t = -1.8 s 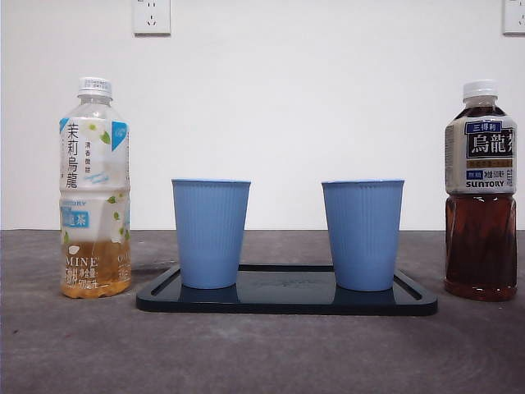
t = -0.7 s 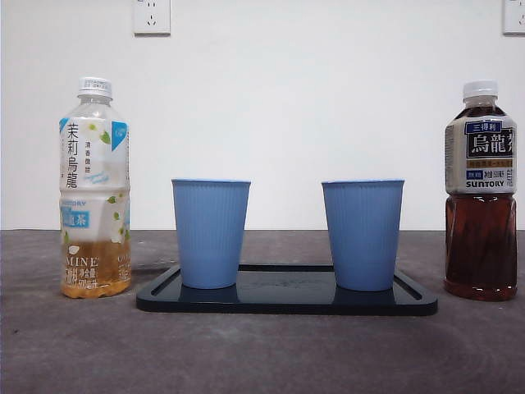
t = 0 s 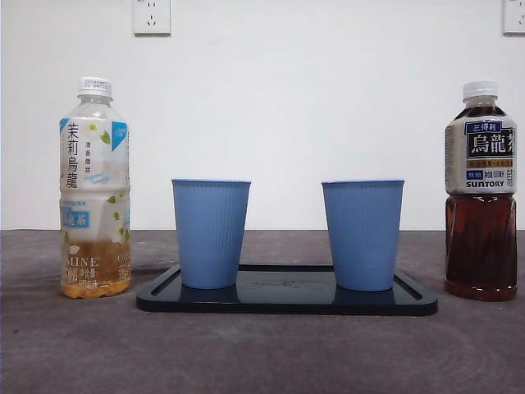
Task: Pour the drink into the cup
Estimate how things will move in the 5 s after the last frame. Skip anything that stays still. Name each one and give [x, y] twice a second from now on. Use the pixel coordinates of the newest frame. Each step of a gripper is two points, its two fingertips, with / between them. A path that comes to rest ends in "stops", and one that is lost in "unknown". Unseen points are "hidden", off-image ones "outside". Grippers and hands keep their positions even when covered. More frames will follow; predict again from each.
dark oolong tea bottle: [481, 192] [481, 192] [481, 192] [481, 192] [481, 192] [481, 192] [481, 192] [481, 192] [478, 163] [476, 112] [475, 90]
left gripper: outside outside outside outside [22, 19]/[0, 49] [60, 11]/[0, 37] outside outside outside outside outside
right gripper: outside outside outside outside [469, 71]/[523, 95] [447, 179]/[523, 192] [433, 210]/[515, 218] [439, 215]/[506, 221] [449, 187]/[501, 186] [466, 143]/[498, 129] [502, 130]/[499, 104]

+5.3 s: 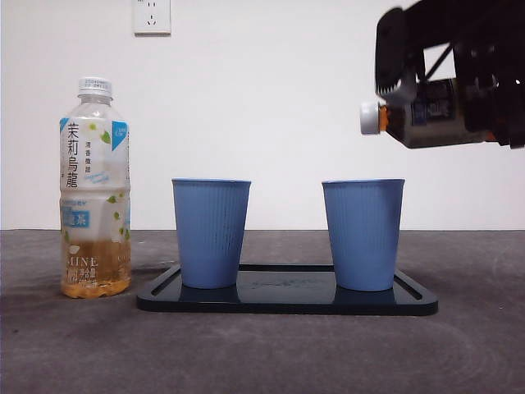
dark oolong tea bottle: [472, 109] [475, 108] [475, 104] [469, 102] [506, 69] [502, 161] [478, 192] stops
left gripper: outside outside outside outside outside outside outside outside outside [71, 91]/[0, 126] [83, 127]/[6, 157]
right gripper: [514, 148]/[500, 121] [523, 148]/[505, 114] [510, 136]/[504, 110] [477, 141]/[494, 120] [477, 105]/[523, 100] [468, 185]/[521, 187] [444, 213]/[500, 217] [433, 203]/[499, 210] [427, 170]/[505, 182] [445, 126]/[517, 145] [465, 121]/[523, 143]

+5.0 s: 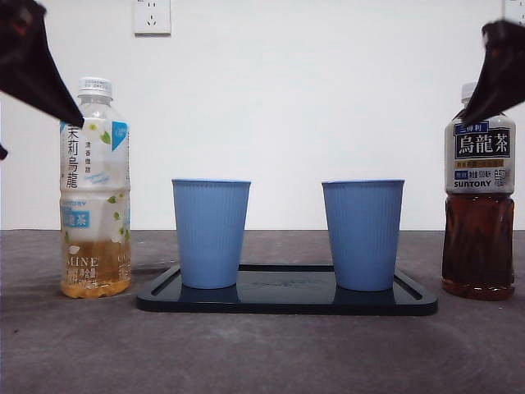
yellow jasmine tea bottle: [95, 190] [95, 190] [99, 190] [101, 190] [101, 190] [104, 190] [91, 187] [74, 134] [51, 111] [57, 100] [81, 117]
left gripper: [82, 126]/[5, 156] [112, 161]/[40, 183] [141, 194]/[74, 205] [145, 211]/[79, 215] [151, 213]/[83, 218] [143, 216]/[88, 221] [130, 215]/[74, 219] [110, 165]/[56, 165] [67, 149]/[30, 139] [48, 140]/[40, 122] [57, 157]/[66, 133]
right gripper: [463, 125]/[523, 146] [515, 43]/[523, 74] outside outside outside outside outside outside outside outside outside

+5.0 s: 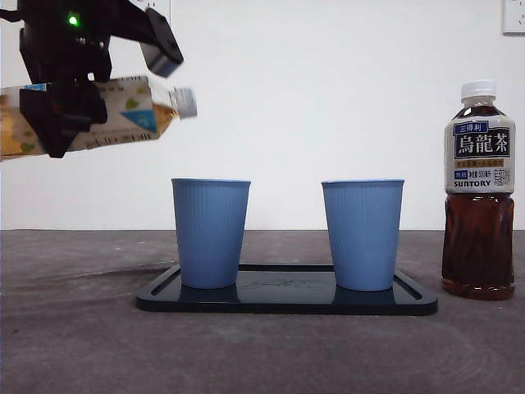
yellow jasmine tea bottle: [80, 117] [87, 122] [86, 119] [85, 118] [92, 132] [105, 138] [88, 81] [57, 63] [61, 119] [83, 167] [93, 188]
left gripper: [57, 157]/[66, 133] [57, 160]/[70, 134] [55, 157]/[69, 131] [55, 156]/[68, 130] [71, 172]/[72, 145] [107, 177]/[79, 151] [110, 116]/[63, 100] [89, 99]/[36, 96] [97, 152]/[45, 153] [117, 198]/[66, 200] [127, 216]/[76, 219]

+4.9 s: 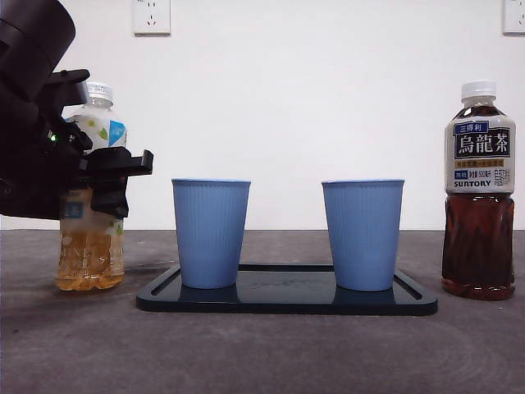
left gripper: [126, 216]/[75, 219] [128, 217]/[76, 219] [143, 208]/[69, 212] [117, 172]/[43, 177] [87, 84]/[13, 117] outside outside outside outside outside outside

